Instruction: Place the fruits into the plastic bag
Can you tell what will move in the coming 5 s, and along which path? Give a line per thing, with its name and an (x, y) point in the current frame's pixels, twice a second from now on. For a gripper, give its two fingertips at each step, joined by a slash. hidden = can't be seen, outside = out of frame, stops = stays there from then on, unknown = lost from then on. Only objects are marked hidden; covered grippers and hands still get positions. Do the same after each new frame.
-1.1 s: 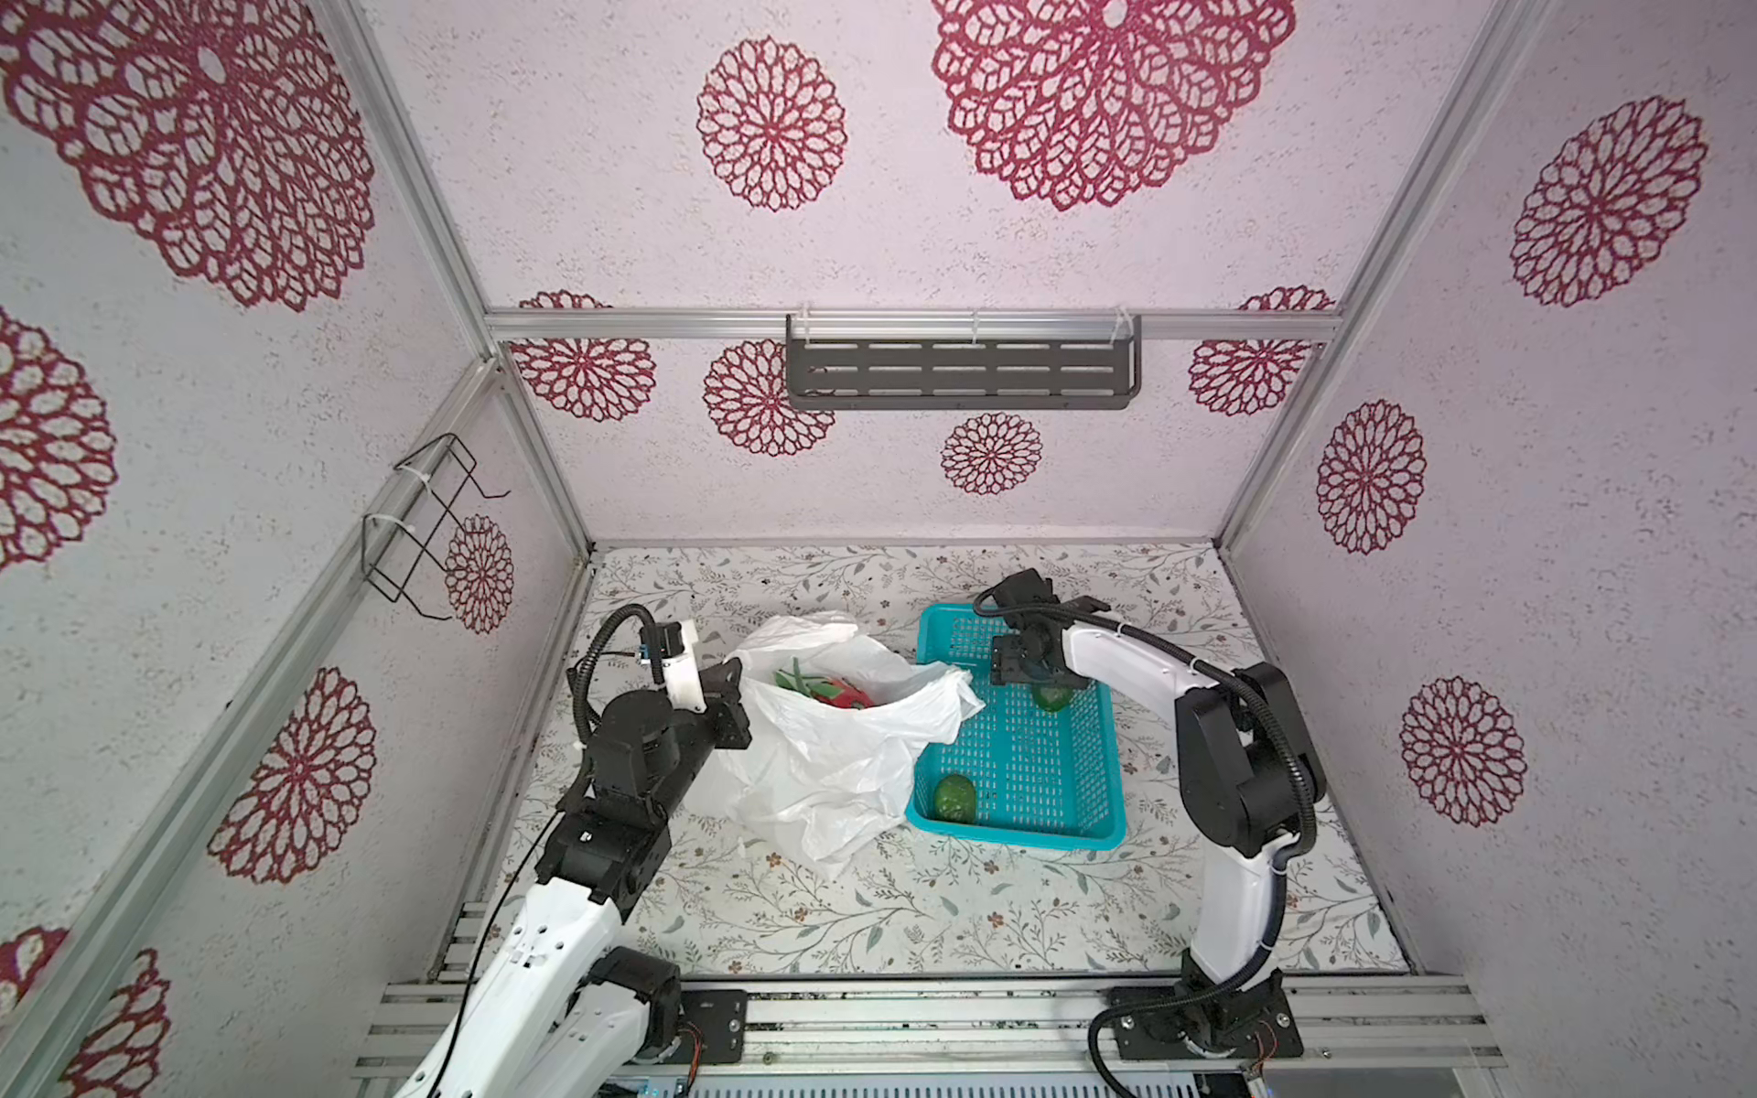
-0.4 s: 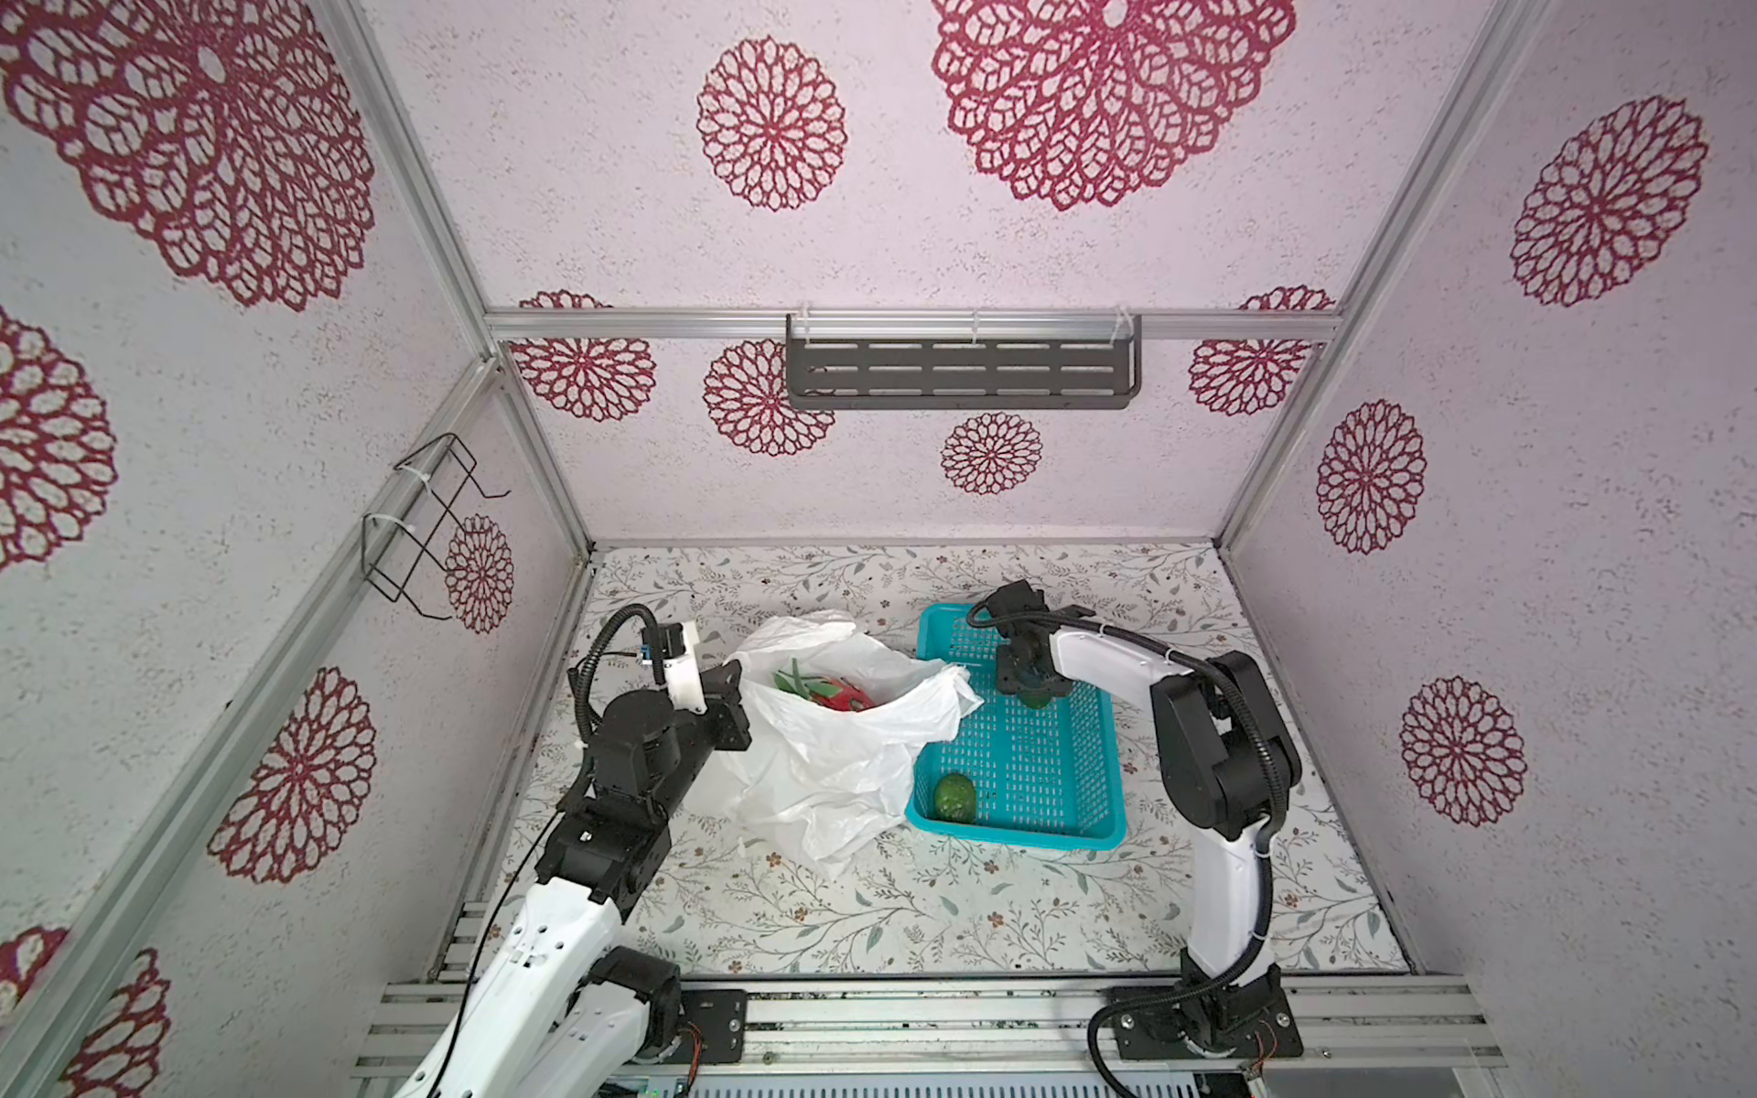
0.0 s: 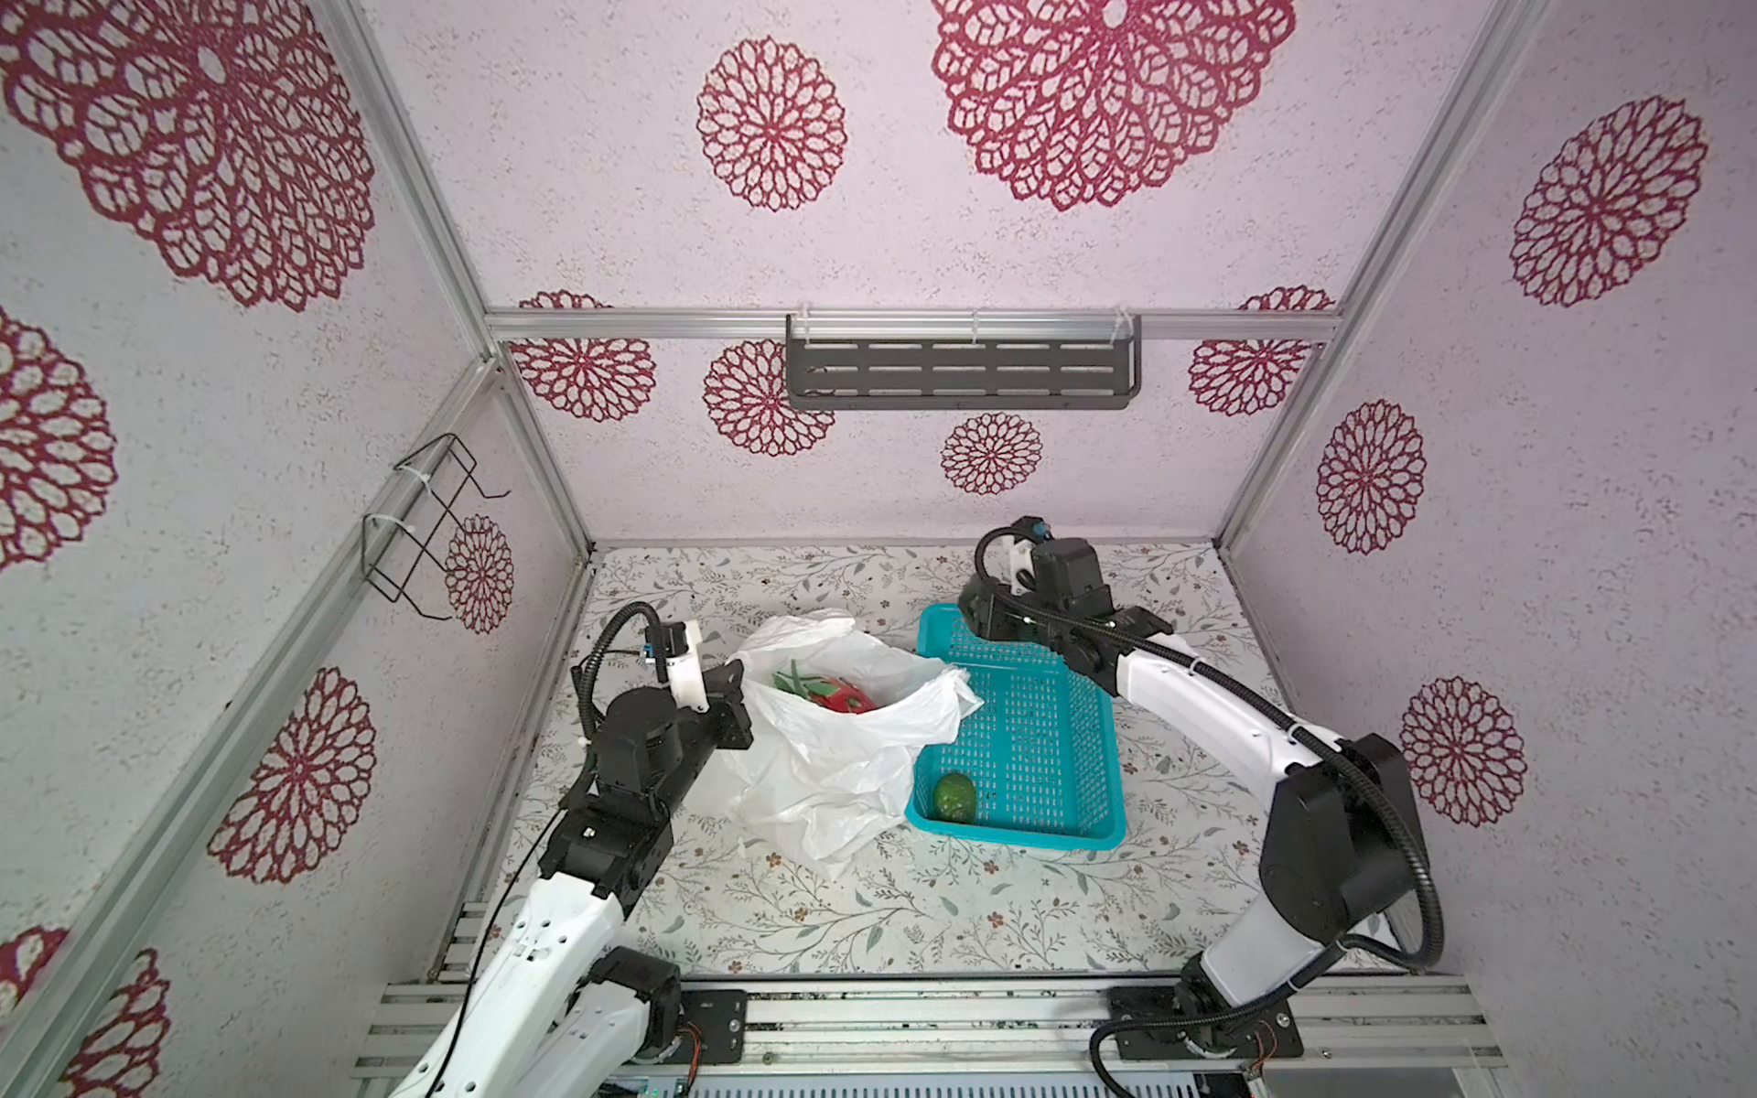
dark green round fruit: (953, 796) (953, 796) (953, 796) (953, 796) (948, 794) (960, 780) (958, 587) hidden hidden hidden hidden
robot's right gripper: (960, 604)/(990, 605) (808, 712)/(826, 699) (848, 660)/(883, 645) (994, 611)/(1043, 622) (922, 792)/(965, 787) (941, 797)/(968, 793) (942, 595)/(972, 591) (795, 731)/(817, 711) (811, 696)/(850, 666) (912, 606)/(962, 592) (915, 696)/(957, 689)

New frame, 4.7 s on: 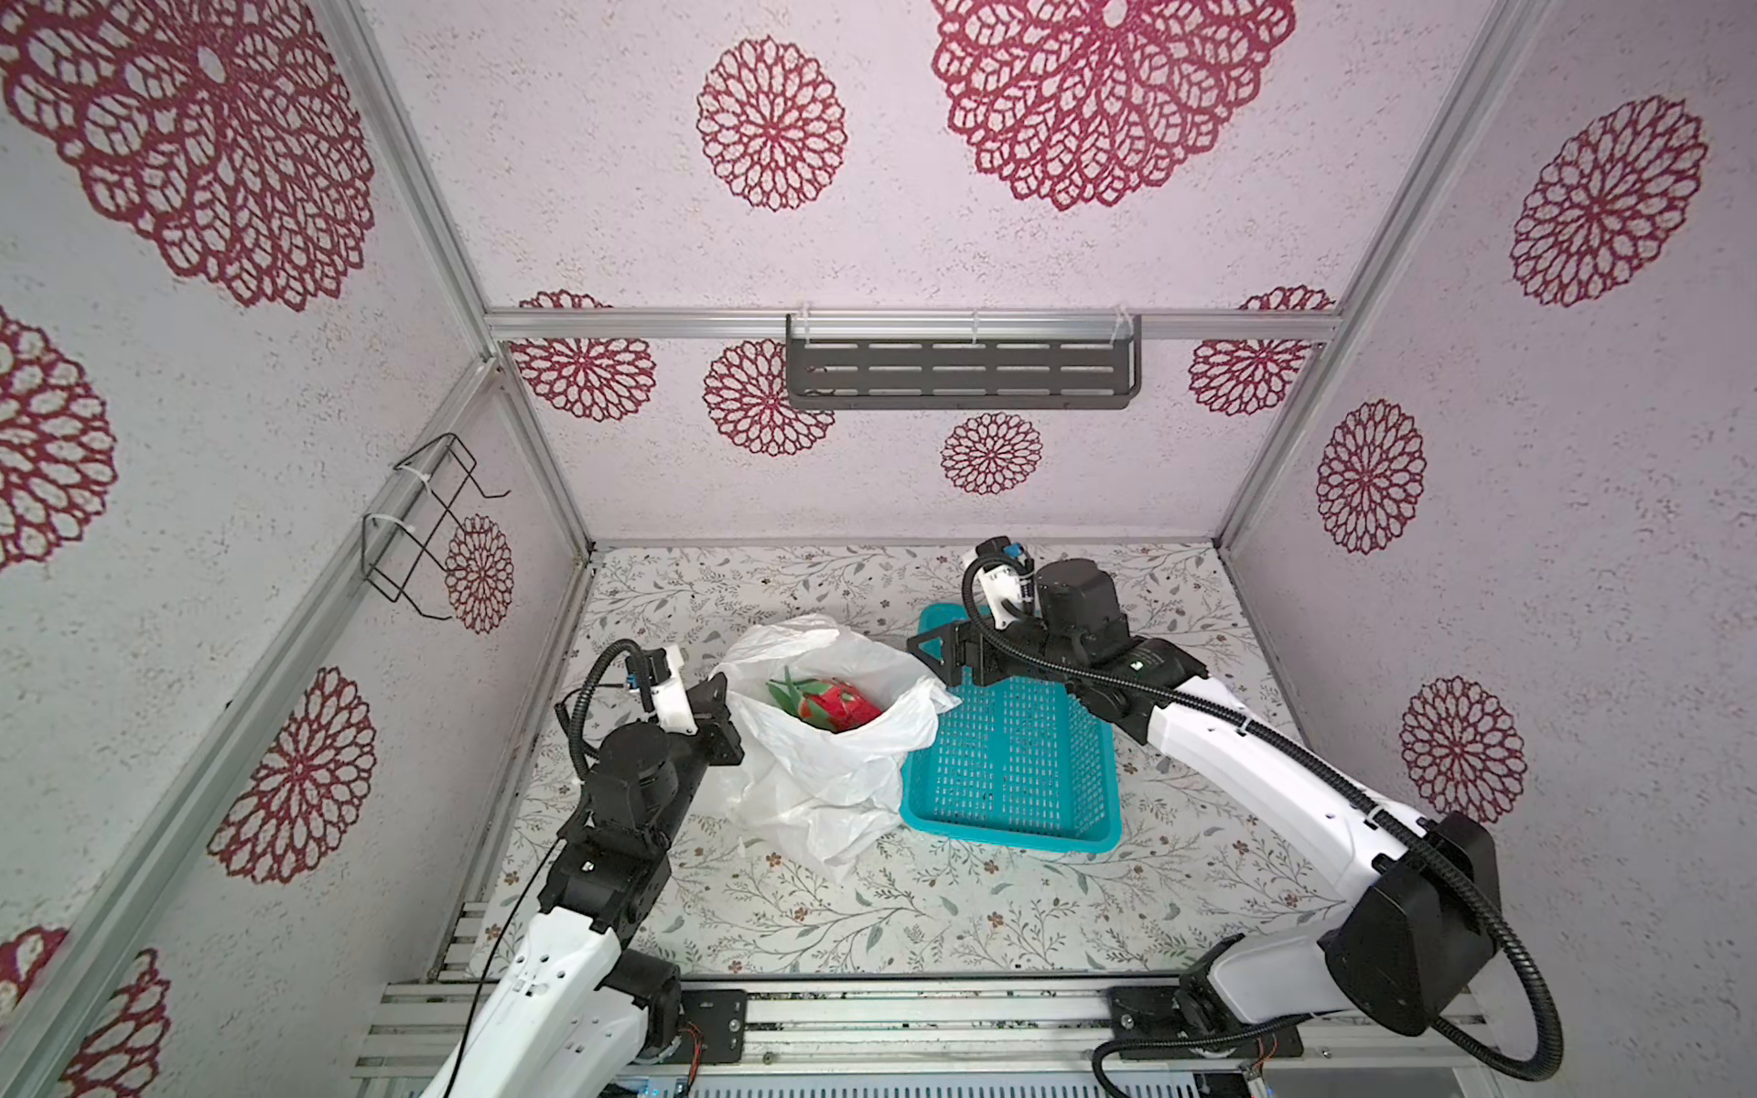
white plastic bag: (815, 736) (812, 736) (809, 733) (799, 715) (803, 664) (845, 629) (872, 653) (891, 660) (889, 662) stops
teal plastic basket: (1010, 727) (1010, 727) (1010, 727) (1010, 727) (1010, 727) (1016, 729) (1027, 733) (1027, 733) (1027, 733) (1031, 732) (1054, 725)
red dragon fruit: (835, 705) (834, 705) (824, 703) (793, 694) hidden hidden hidden hidden hidden hidden (889, 651)
robot's left gripper: (722, 678)/(724, 678) (727, 677)/(729, 677) (725, 676)/(727, 676) (721, 676)/(723, 676) (719, 591)/(721, 591) (770, 572)/(772, 572) (738, 585)/(799, 579) (570, 639)/(636, 593) (528, 746)/(585, 694) (550, 713)/(611, 676) (577, 701)/(643, 671)
robot's right gripper: (909, 645)/(954, 633) (910, 696)/(951, 693) (905, 689)/(907, 689) (826, 572)/(827, 572) (839, 552)/(840, 551) (918, 552)/(920, 551) (940, 558)/(977, 560) (1036, 565)/(1081, 590) (1149, 666)/(1215, 699) (1156, 685)/(1230, 711) (1147, 686)/(1220, 703)

